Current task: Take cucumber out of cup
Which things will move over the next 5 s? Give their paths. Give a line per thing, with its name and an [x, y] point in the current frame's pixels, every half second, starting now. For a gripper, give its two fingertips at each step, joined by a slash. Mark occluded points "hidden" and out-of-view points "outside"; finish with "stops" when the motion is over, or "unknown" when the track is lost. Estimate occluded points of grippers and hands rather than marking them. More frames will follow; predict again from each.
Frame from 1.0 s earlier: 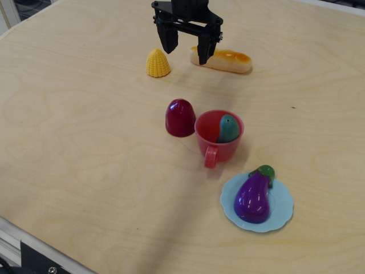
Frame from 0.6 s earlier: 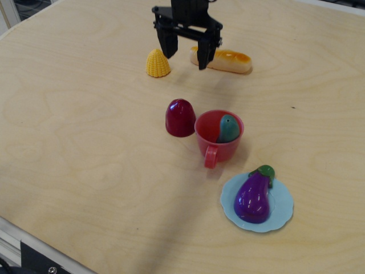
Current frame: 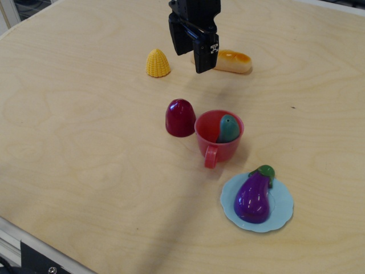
green toy cucumber: [225, 135] [225, 135] [225, 135] [225, 135] [225, 135] [225, 136] [225, 138] [226, 110] [241, 59] [247, 78] [253, 95]
black robot gripper: [183, 54]/[205, 71] [206, 70]/[222, 93] [208, 86]/[216, 112] [207, 98]/[212, 125] [228, 115]/[229, 143] [227, 122]/[228, 145] [226, 127]/[227, 141] [226, 97]/[228, 109] [240, 43]/[245, 54] [246, 63]/[251, 73] [253, 79]/[258, 89]

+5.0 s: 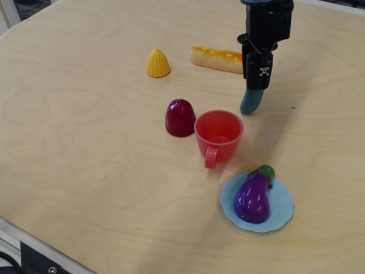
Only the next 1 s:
green toy cucumber: [253, 95] [261, 100] [267, 109]
black robot gripper: [253, 79]/[258, 89] [266, 84]/[270, 94] [279, 100]/[283, 110]

